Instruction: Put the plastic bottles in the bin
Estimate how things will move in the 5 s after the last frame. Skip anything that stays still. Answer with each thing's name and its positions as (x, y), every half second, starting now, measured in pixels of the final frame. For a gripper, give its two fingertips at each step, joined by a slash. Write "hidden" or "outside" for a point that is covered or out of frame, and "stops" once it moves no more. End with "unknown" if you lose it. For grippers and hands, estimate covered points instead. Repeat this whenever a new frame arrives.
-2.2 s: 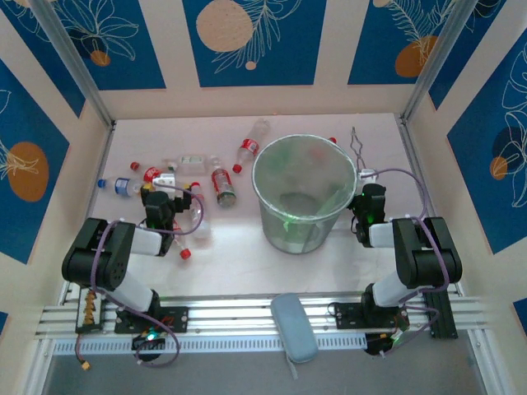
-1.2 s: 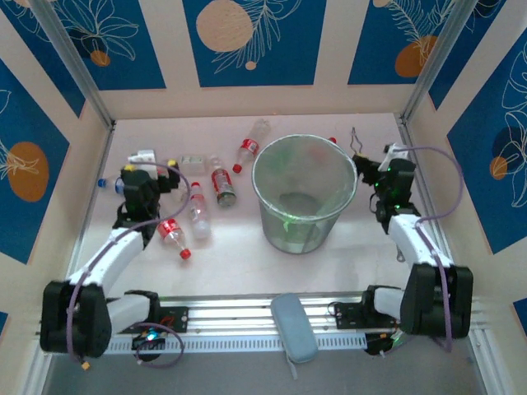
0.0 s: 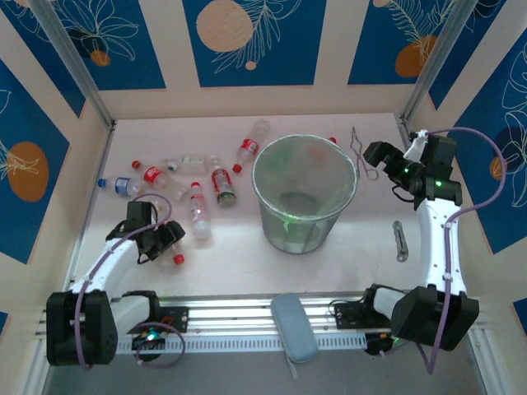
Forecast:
clear cola bottle with red label: (166, 229) (188, 195) (209, 162) (226, 143) (236, 145) (254, 120) (289, 106) (305, 144) (293, 180) (284, 193) (293, 195)
robot's left gripper: (163, 248)/(179, 235) (165, 239)/(177, 230) (178, 179)/(192, 175) (230, 162)/(244, 167) (235, 164)/(248, 169) (225, 157)/(250, 166) (232, 158)/(253, 163) (246, 162)/(258, 163) (250, 163)/(260, 164) (252, 163)/(260, 164) (246, 164)/(263, 165)
robot's right gripper: (369, 152)/(391, 168) (364, 144)/(388, 158) (324, 119)/(350, 121) (240, 125)/(261, 121) (233, 122)/(246, 120) (242, 104)/(253, 102) (302, 66)/(314, 64) (294, 137)/(306, 133) (277, 176)/(288, 171) (271, 179)/(287, 171) (277, 171)/(295, 161)

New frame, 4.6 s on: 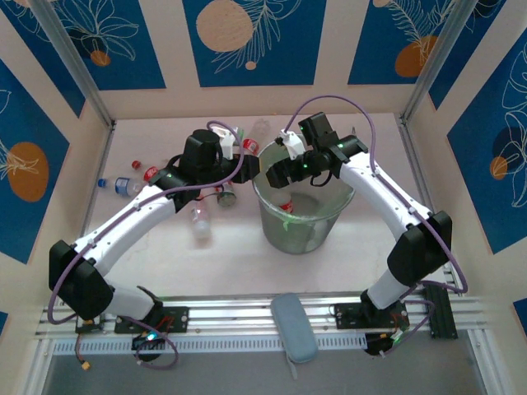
clear cola bottle with red label: (282, 196) (295, 195) (302, 195) stops
water bottle with red cap: (198, 211) (198, 211) (198, 211) (198, 211) (198, 211) (197, 181) (228, 152) (239, 142) (247, 133) (268, 134) (308, 146)
robot's left gripper: (252, 163)/(260, 164) (242, 163)/(261, 165) (186, 186)/(213, 182) (188, 223)/(212, 217) (195, 224)/(209, 220) (194, 204)/(207, 201) (224, 173)/(234, 176) (239, 173)/(248, 179) (235, 169)/(252, 180) (236, 166)/(255, 176) (252, 167)/(266, 174)
robot's right gripper: (271, 179)/(288, 171) (279, 168)/(299, 157) (297, 146)/(322, 137) (305, 150)/(334, 144) (306, 152)/(335, 146) (303, 153)/(331, 148) (267, 141)/(291, 134) (237, 139)/(252, 135) (237, 139)/(243, 137) (284, 91)/(292, 89) (308, 128)/(315, 128)

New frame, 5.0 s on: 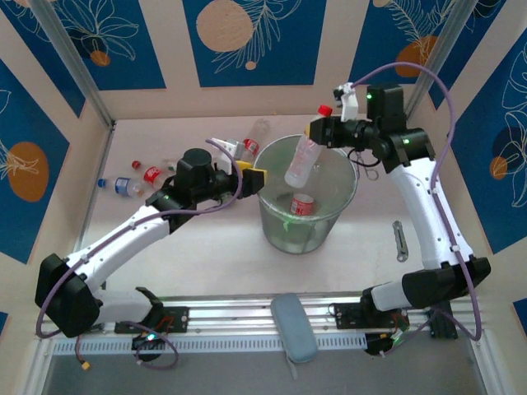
water bottle with red cap: (308, 146) (287, 174) (287, 185) (287, 196) (286, 198) stops
water bottle with blue cap and label: (122, 186) (122, 186) (122, 186) (122, 186) hidden hidden hidden hidden hidden hidden (168, 150)
robot's left gripper: (252, 167)/(266, 174) (255, 170)/(268, 175) (255, 170)/(267, 175) (255, 170)/(267, 175) (241, 167)/(262, 176) (157, 162)/(187, 154) (129, 190)/(147, 167) (128, 191)/(140, 170) (130, 193)/(140, 175) (132, 194)/(139, 178) (153, 178)/(165, 166)
robot's right gripper: (308, 129)/(315, 129) (283, 161)/(290, 160) (279, 178)/(291, 176) (277, 176)/(295, 174) (284, 156)/(305, 150) (287, 158)/(307, 151) (301, 166)/(322, 160) (310, 170)/(332, 165) (310, 171)/(332, 167) (310, 171)/(332, 167) (302, 161)/(323, 156)

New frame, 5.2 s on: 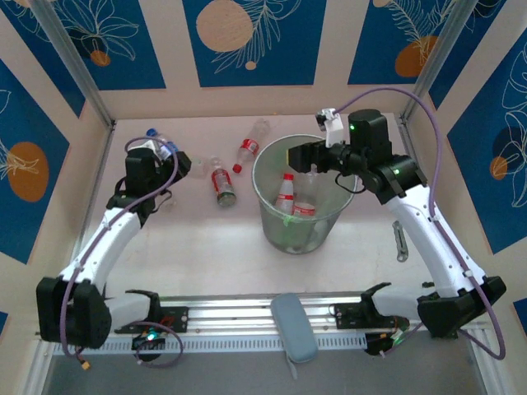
water bottle with blue cap and label: (168, 150) (221, 151) (234, 155) (239, 138) (244, 121) (285, 144) (293, 175) (284, 196) (281, 206) stops
robot's left gripper: (171, 167)/(184, 158) (219, 166)/(231, 168) (230, 169)/(241, 175) (230, 167)/(241, 173) (217, 157)/(238, 169) (243, 158)/(261, 166) (250, 162)/(267, 168) (253, 164)/(268, 169) (253, 164)/(268, 169) (247, 160)/(267, 167) (179, 153)/(207, 150)
robot's right gripper: (289, 153)/(310, 147) (248, 131)/(269, 125) (223, 133)/(244, 130) (221, 139)/(234, 137) (234, 107)/(247, 105) (295, 117)/(310, 115) (283, 166)/(296, 164) (272, 184)/(285, 183) (269, 189)/(287, 187) (277, 173)/(297, 169) (292, 158)/(313, 154)

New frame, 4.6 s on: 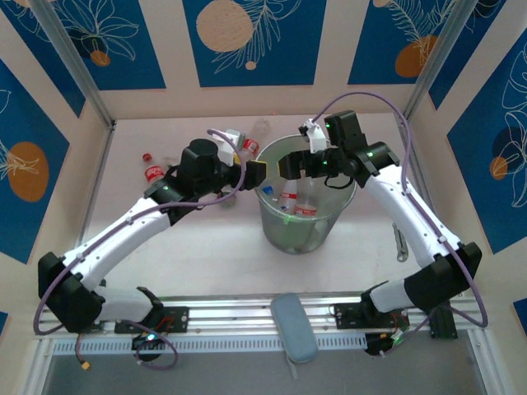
clear cola bottle with red label: (159, 183) (159, 183) (159, 183) (159, 183) (160, 183) (159, 184) (190, 165) (222, 146) (249, 145) (250, 144) (259, 116)
robot's left gripper: (243, 158)/(265, 165) (165, 162)/(193, 155) (145, 196)/(170, 182) (155, 199)/(172, 187) (156, 200)/(174, 188) (159, 202)/(171, 193) (161, 177)/(175, 170) (217, 156)/(230, 156) (240, 166)/(253, 171) (241, 165)/(253, 171) (233, 160)/(254, 173)
robot's right gripper: (281, 169)/(301, 165) (294, 155)/(315, 152) (312, 148)/(333, 145) (318, 151)/(340, 150) (319, 151)/(341, 150) (320, 151)/(342, 150) (315, 149)/(336, 150) (269, 138)/(291, 134) (243, 127)/(263, 126) (243, 125)/(256, 125) (258, 91)/(269, 91)

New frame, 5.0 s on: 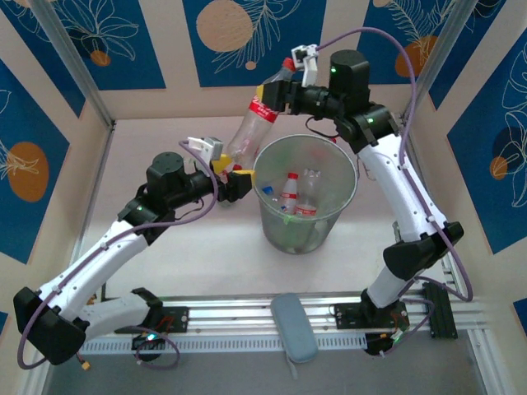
clear cola bottle with red label: (306, 202) (306, 202) (306, 204) (306, 208) (306, 211) (307, 212) (309, 213) (310, 215) (311, 214) (309, 210) (307, 207)
water bottle with red cap: (288, 201) (288, 201) (289, 201) (293, 205) (296, 206) (297, 208) (298, 212) (299, 214) (300, 213) (298, 209) (296, 207)
water bottle with blue cap and label: (281, 208) (281, 208) (281, 209) (280, 211) (279, 214) (278, 216) (277, 218) (277, 219) (278, 218) (276, 214) (274, 211)
clear cola bottle with red label: (259, 116) (316, 120) (297, 157) (287, 180) (286, 187) (293, 193) (302, 201) (306, 204) (307, 203) (304, 198) (303, 195)
translucent green bin: (303, 193) (303, 193) (304, 194) (303, 198) (303, 200) (304, 202) (304, 205) (305, 207) (305, 207) (303, 203) (302, 200)
robot's left gripper: (233, 160)/(254, 173) (250, 168)/(265, 175) (257, 166)/(271, 172) (259, 166)/(272, 170) (260, 165)/(272, 168) (261, 166)/(273, 168) (261, 166)/(273, 168) (260, 165)/(272, 167) (255, 165)/(274, 168) (199, 160)/(223, 156) (166, 185)/(187, 168)
robot's right gripper: (259, 91)/(270, 90) (315, 99)/(329, 97) (293, 141)/(306, 139) (276, 171)/(289, 168) (277, 178)/(290, 175) (274, 178)/(295, 174) (291, 163)/(314, 158) (349, 159)/(365, 160) (343, 174)/(350, 174) (335, 161)/(343, 162) (327, 146)/(354, 147)

